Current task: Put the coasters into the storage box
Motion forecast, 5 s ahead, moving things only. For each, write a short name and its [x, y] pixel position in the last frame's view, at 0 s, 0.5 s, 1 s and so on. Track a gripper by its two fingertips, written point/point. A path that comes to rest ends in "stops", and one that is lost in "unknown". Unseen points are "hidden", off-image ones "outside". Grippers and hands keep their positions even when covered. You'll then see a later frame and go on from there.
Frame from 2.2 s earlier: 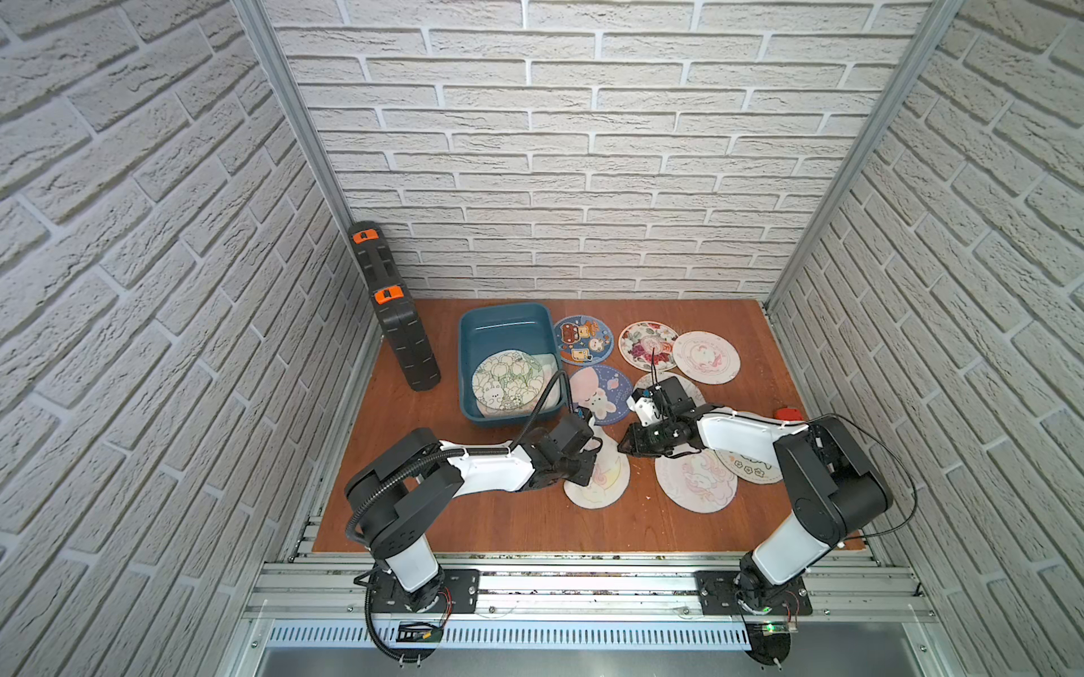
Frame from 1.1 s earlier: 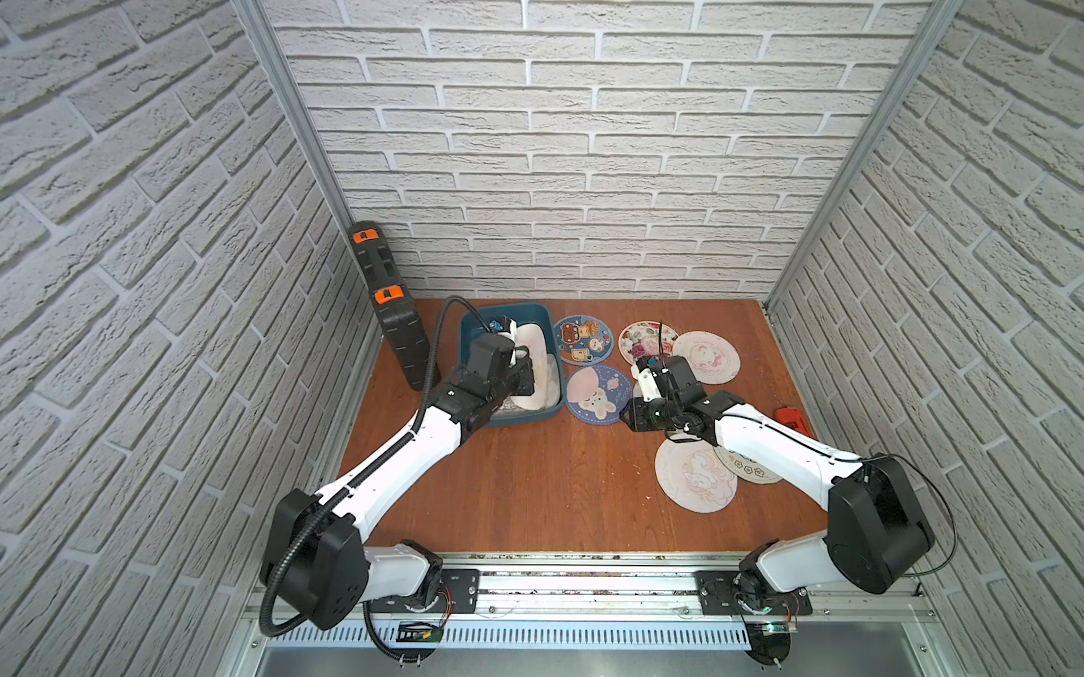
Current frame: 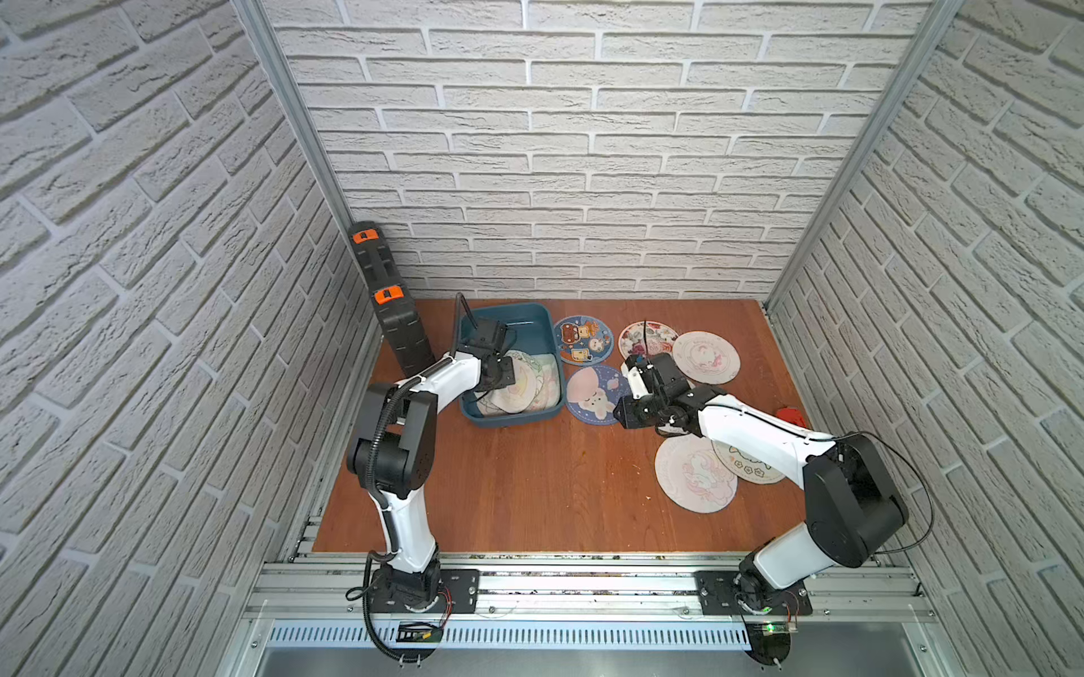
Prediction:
cream pastel coaster: [512, 383] [508, 384] [505, 384] [500, 381] [500, 381] [500, 379] [487, 374] stops
robot's left gripper: [498, 380]/[501, 380] [475, 382]/[513, 380] [497, 366]/[538, 369] [558, 389]/[597, 400] [582, 404]/[618, 418] [582, 412]/[618, 424] [558, 400]/[595, 406] [570, 396]/[606, 401] stops
robot's right gripper: [613, 414]/[624, 413] [612, 417]/[623, 416] [613, 416]/[624, 415] [614, 413]/[625, 413] [629, 414]/[640, 415] [632, 415]/[644, 416] [629, 405]/[640, 406] [623, 384]/[635, 386] [622, 379]/[634, 381] [618, 381]/[629, 383] [605, 390]/[613, 391]

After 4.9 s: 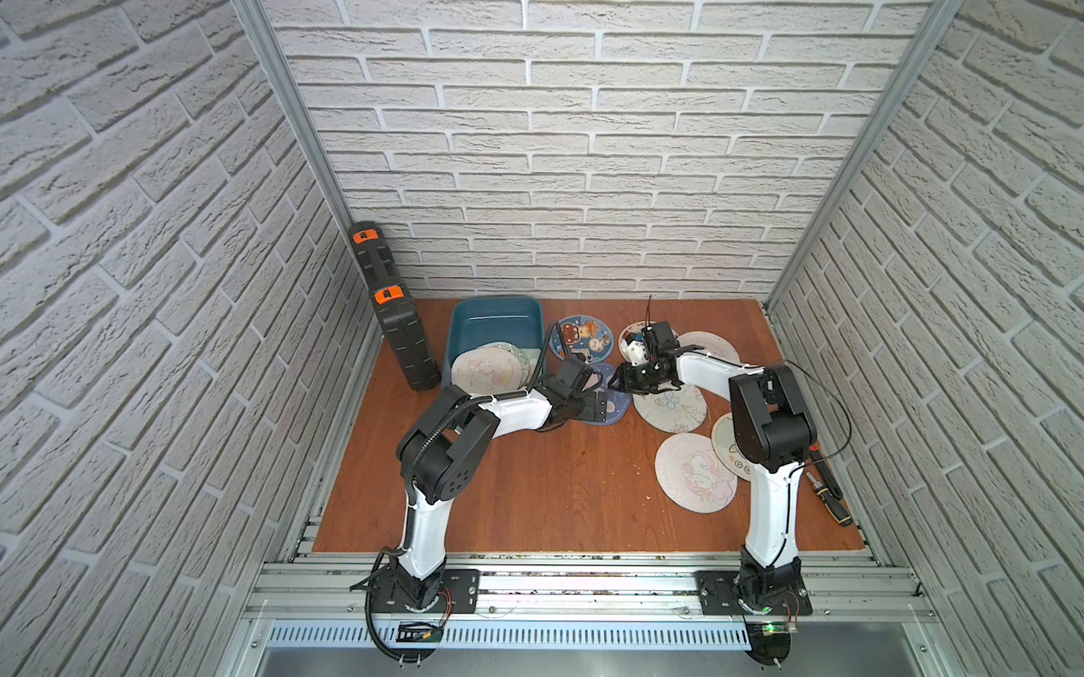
blue bunny coaster: [600, 394] [594, 396] [603, 389] [611, 382] [612, 379] [607, 380] [580, 367] [520, 350] [487, 355] [496, 369] [492, 373]
robot's left gripper: [570, 405]/[605, 407] [570, 406]/[605, 409] [574, 404]/[610, 419] [599, 396]/[633, 425] [604, 388]/[626, 405] [611, 394]/[612, 395] [576, 375]/[578, 376] [507, 345]/[509, 346] [478, 346]/[479, 346] [490, 370]/[494, 371] [477, 376]/[515, 382]
robot's right gripper: [608, 387]/[618, 389] [607, 396]/[608, 396] [614, 375]/[615, 375] [616, 381]/[618, 382] [620, 384]/[621, 384] [620, 386]/[623, 387] [640, 375]/[655, 378] [649, 390]/[664, 393] [646, 393]/[661, 396] [643, 396]/[657, 398] [640, 399]/[654, 401]

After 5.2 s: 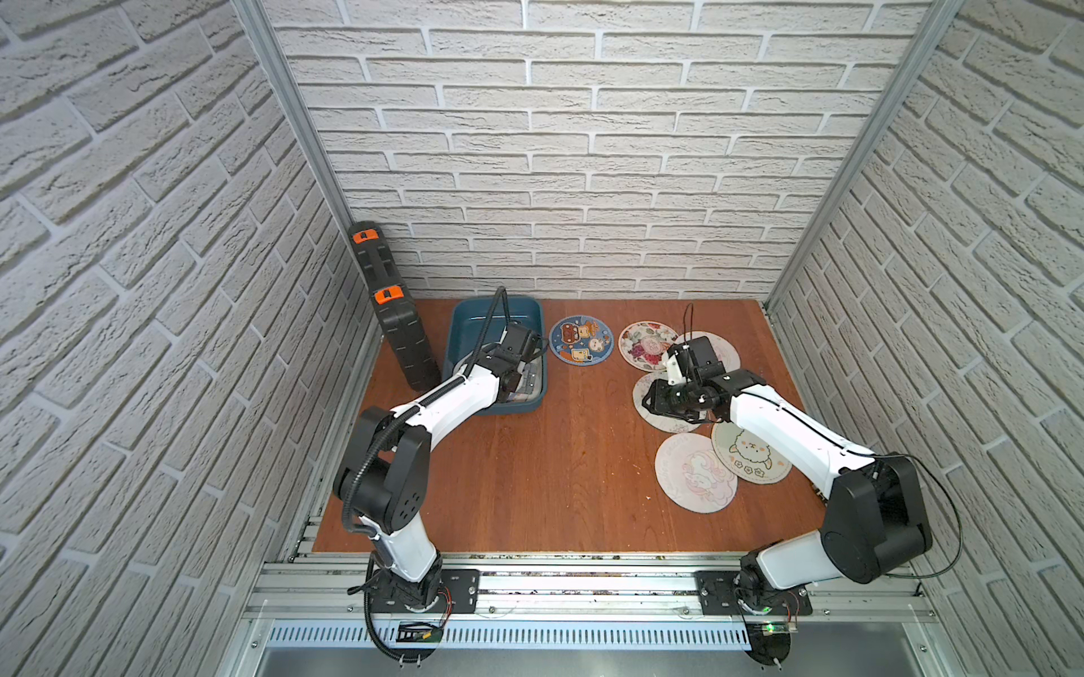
pale pink coaster: [696, 472] [696, 472] [696, 472] [696, 472] [698, 472] [698, 472] [698, 472] [672, 463] [642, 453] [605, 393] [546, 347]
robot's left gripper: [482, 370]/[521, 376] [548, 391]/[586, 406] [600, 423]/[633, 445] [633, 442]/[662, 468] [644, 449]/[670, 474] [661, 463]/[679, 480] [675, 471]/[676, 472] [672, 464]/[674, 466] [624, 448]/[625, 449] [593, 401]/[595, 402] [538, 343]/[540, 344]
robot's right gripper: [643, 403]/[657, 406] [664, 423]/[680, 427] [699, 449]/[718, 457] [696, 466]/[713, 473] [691, 465]/[706, 472] [689, 462]/[704, 468] [689, 462]/[703, 469] [688, 457]/[702, 463] [690, 418]/[704, 424] [670, 413]/[685, 417] [655, 398]/[669, 402]

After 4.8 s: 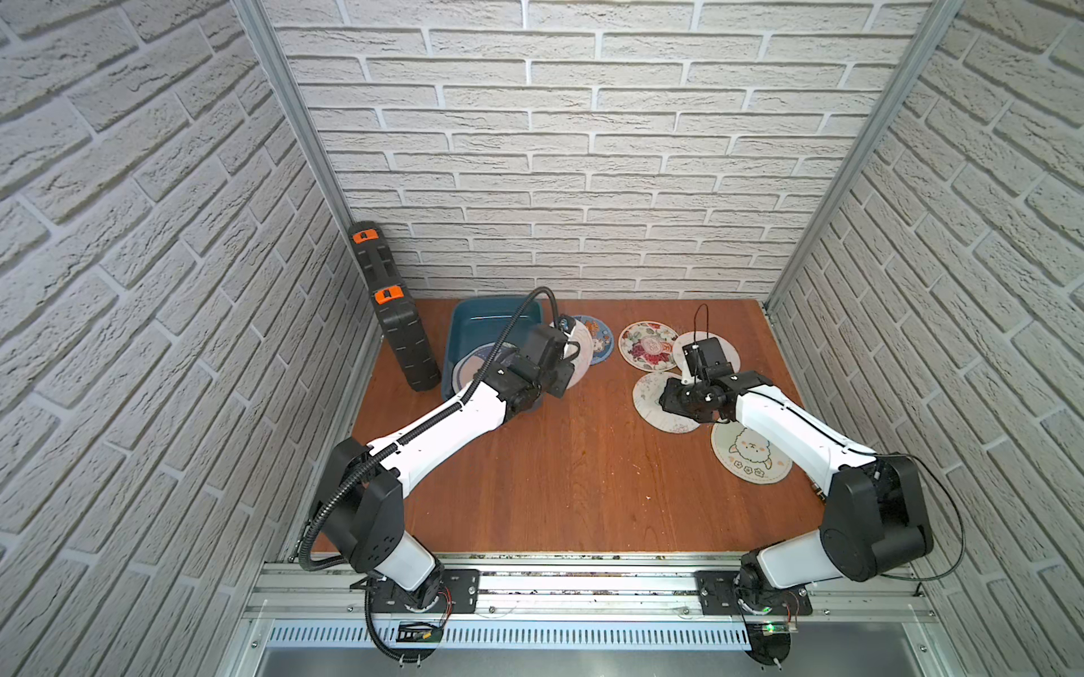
pale pink coaster: [567, 354] [504, 333] [494, 355] [493, 367] stops
robot's left gripper: [556, 363]/[558, 364] [494, 329]/[496, 329] [490, 361]/[492, 361] [486, 380]/[488, 380] [481, 378]/[483, 378] [461, 386]/[497, 383] [477, 374]/[516, 369] [546, 366]/[584, 372] [598, 386]/[633, 395] [610, 391]/[643, 396] [616, 390]/[647, 393]
robot's right gripper: [660, 401]/[674, 405] [647, 401]/[661, 405] [641, 399]/[654, 401] [640, 399]/[654, 402] [640, 399]/[653, 402] [640, 402]/[654, 405] [641, 405]/[654, 408] [656, 407]/[670, 410] [687, 399]/[703, 407] [697, 403]/[711, 413] [688, 398]/[700, 407]

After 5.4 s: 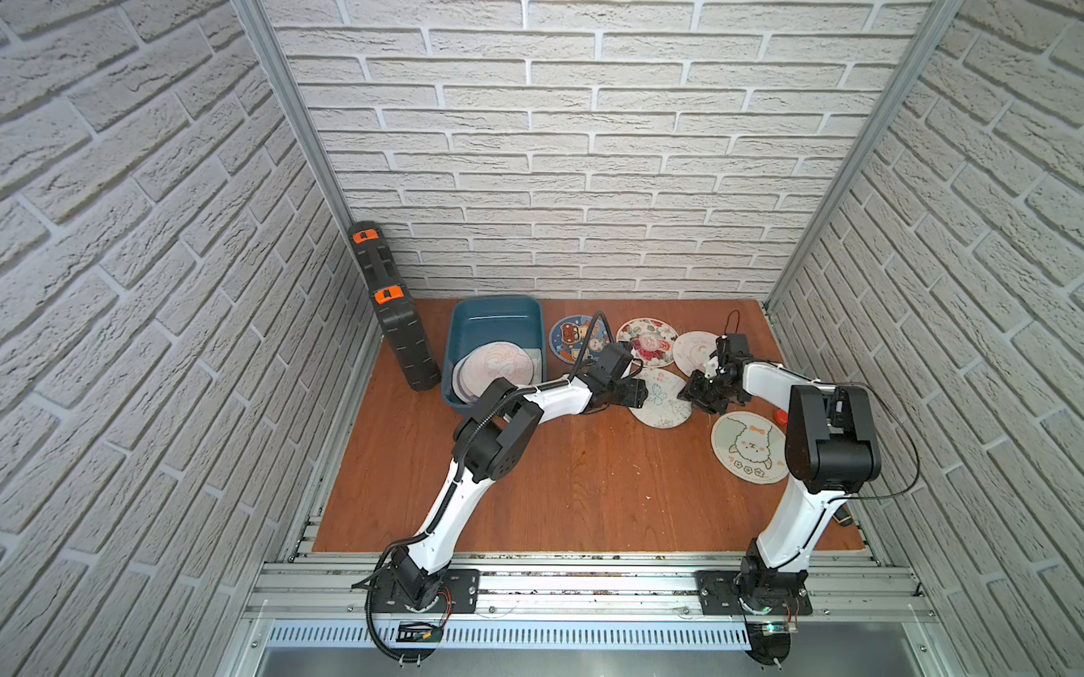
pale green speckled coaster: [659, 398] [637, 383] [615, 369] [590, 356] [552, 350] [514, 345] [505, 360] [501, 372] stops
robot's left gripper: [627, 393]/[649, 396] [636, 399]/[637, 399] [612, 396]/[614, 397] [585, 366]/[587, 367] [516, 343]/[518, 344] [500, 351]/[502, 351] [496, 362]/[498, 362] [484, 377]/[489, 376] [469, 375]/[508, 378] [511, 364]/[551, 371] [565, 380]/[602, 391]
robot's right gripper: [677, 397]/[689, 405] [669, 398]/[680, 405] [664, 405]/[676, 411] [664, 407]/[677, 412] [659, 408]/[673, 413] [657, 410]/[670, 414] [656, 411]/[670, 415] [654, 412]/[668, 416] [654, 413]/[668, 416] [656, 414]/[670, 418] [691, 415]/[706, 420]

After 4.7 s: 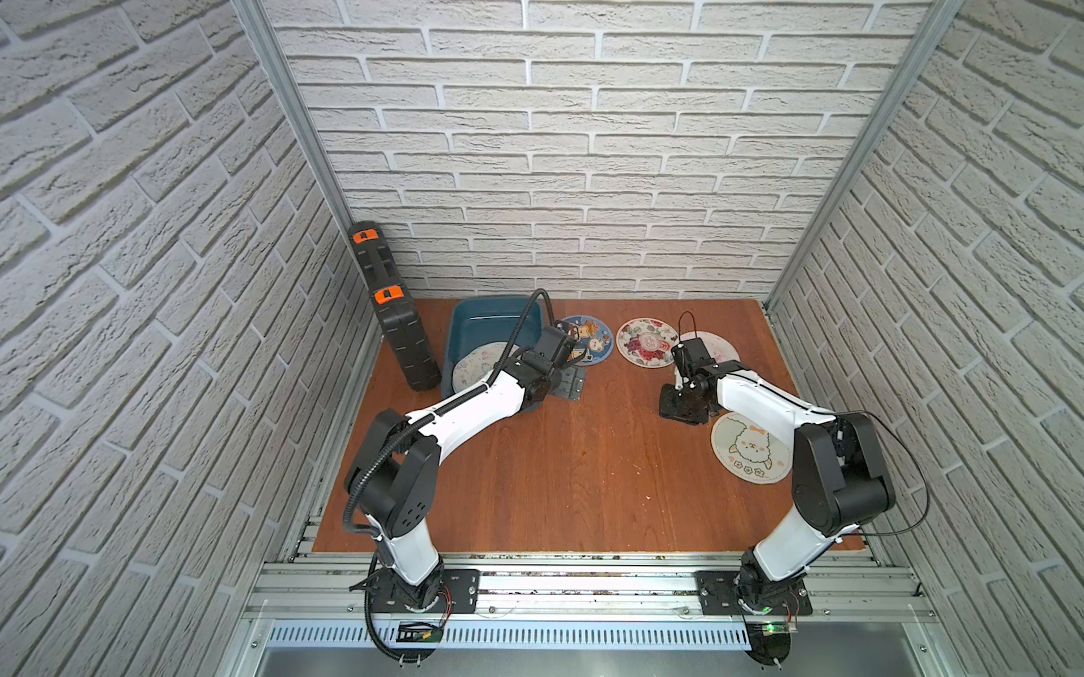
cream coaster with animal drawing: [752, 447] [752, 447] [752, 447] [752, 447] [752, 447] [744, 442] [708, 427] [694, 423] [689, 420] [684, 409] [677, 403]
robot's left gripper: [537, 369]/[576, 378] [589, 385]/[625, 399] [628, 405]/[661, 422] [630, 408]/[663, 426] [632, 406]/[664, 425] [632, 406]/[664, 425] [627, 406]/[659, 423] [626, 407]/[659, 423] [623, 412]/[654, 429] [623, 407]/[653, 429] [647, 411]/[672, 447]
robot's right gripper: [661, 413]/[676, 417] [715, 419]/[731, 427] [767, 435]/[784, 450] [781, 447]/[799, 465] [774, 448]/[792, 468] [761, 439]/[780, 457] [721, 425]/[742, 434] [692, 416]/[709, 421] [694, 414]/[695, 414] [683, 403]/[684, 404] [672, 390]/[673, 391]

